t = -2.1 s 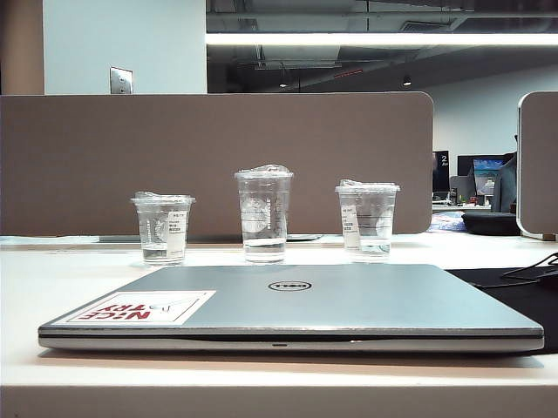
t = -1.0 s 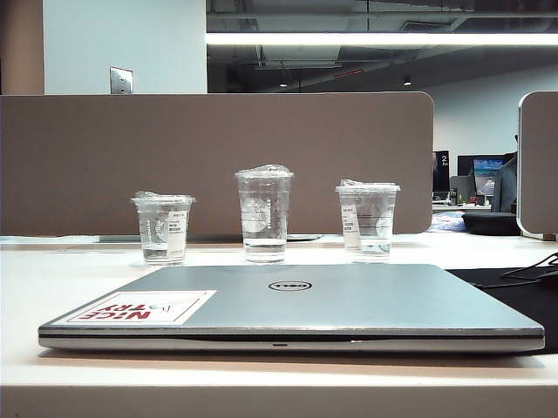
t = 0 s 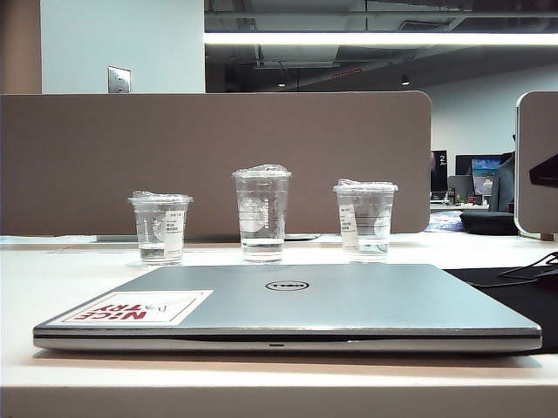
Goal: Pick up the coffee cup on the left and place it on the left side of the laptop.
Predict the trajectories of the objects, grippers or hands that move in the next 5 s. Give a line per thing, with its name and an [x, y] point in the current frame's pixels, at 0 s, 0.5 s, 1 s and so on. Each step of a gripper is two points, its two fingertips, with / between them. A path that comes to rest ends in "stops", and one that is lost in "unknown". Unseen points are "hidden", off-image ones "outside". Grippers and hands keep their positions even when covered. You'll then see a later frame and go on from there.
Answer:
small clear plastic coffee cup: [163, 228] [163, 228] [163, 228] [163, 228] [171, 228] [170, 228] [169, 227] [139, 204] [84, 169] [58, 197] [53, 237]
robot's left gripper: outside outside [83, 211]/[130, 208] [126, 251]/[164, 250] [152, 253]/[192, 258] [156, 249]/[196, 249] [162, 249]/[191, 249] [142, 199]/[171, 199] [84, 189]/[117, 185] [37, 245]/[76, 239] [51, 282]/[89, 280]
robot's right gripper: [556, 164]/[556, 164] [556, 164]/[556, 164] [556, 165]/[556, 165] [555, 181]/[555, 181] [555, 181]/[555, 181] [555, 181]/[555, 181] [555, 181]/[555, 181] [555, 181]/[555, 181] [555, 181]/[555, 181] [556, 171]/[556, 171] [556, 168]/[556, 168]

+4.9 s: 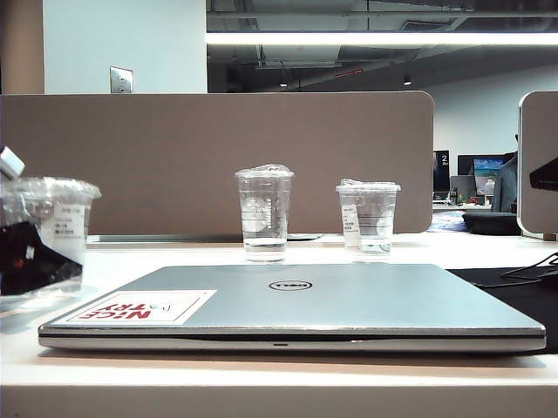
small clear plastic coffee cup: [46, 235] [73, 242] [75, 243] stops
robot's left gripper: [38, 272]/[76, 270] [61, 286]/[98, 288] [61, 287]/[98, 289] [50, 290]/[99, 294] [40, 297]/[89, 303] [30, 293]/[84, 298] [39, 292]/[92, 291] [27, 302]/[78, 301] outside/[45, 259] [13, 181]/[15, 180] outside
robot's right gripper: [556, 168]/[556, 168] [556, 168]/[556, 168] [556, 168]/[556, 168] [556, 168]/[556, 168] [556, 162]/[556, 162] [556, 159]/[556, 159] [556, 159]/[556, 159] [556, 159]/[556, 159] outside outside outside

